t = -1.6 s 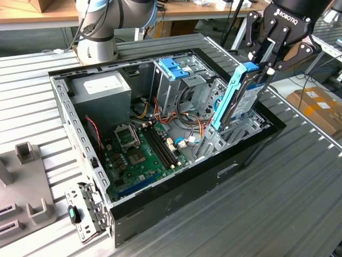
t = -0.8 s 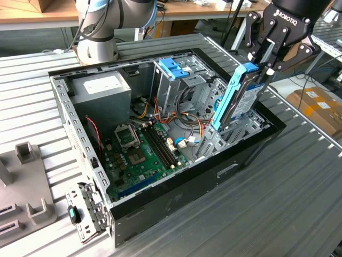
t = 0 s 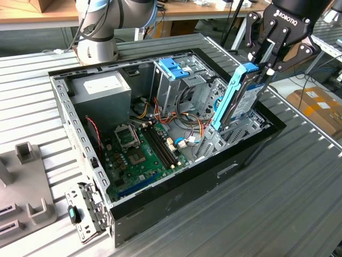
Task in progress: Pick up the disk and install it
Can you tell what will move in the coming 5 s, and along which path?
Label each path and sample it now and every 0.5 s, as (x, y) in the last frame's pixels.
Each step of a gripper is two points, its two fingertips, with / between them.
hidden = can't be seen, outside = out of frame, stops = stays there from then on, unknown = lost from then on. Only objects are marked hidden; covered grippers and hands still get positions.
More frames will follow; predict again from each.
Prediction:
hard disk in blue caddy: (242, 95) (241, 97) (239, 100) (238, 103) (236, 106) (234, 110) (232, 115) (230, 119) (228, 123) (226, 127) (224, 131)
gripper: (251, 73)/(260, 81) (250, 74)/(259, 82) (249, 77)/(258, 85) (246, 81)/(255, 88) (244, 85)/(253, 92) (242, 89)/(250, 97) (238, 95)/(246, 103) (235, 101)/(243, 108) (233, 105)/(240, 112) (230, 109)/(238, 116) (230, 109)/(238, 117)

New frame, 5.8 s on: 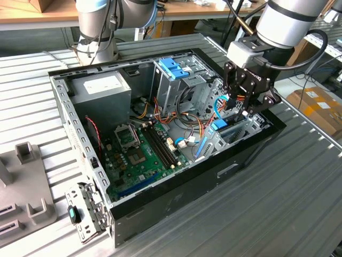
gripper: (229, 108)/(239, 118) (229, 108)/(238, 118) (229, 108)/(238, 118) (229, 108)/(238, 118) (229, 108)/(238, 118) (231, 105)/(241, 114) (229, 102)/(238, 112) (225, 98)/(235, 108) (231, 96)/(240, 105) stops

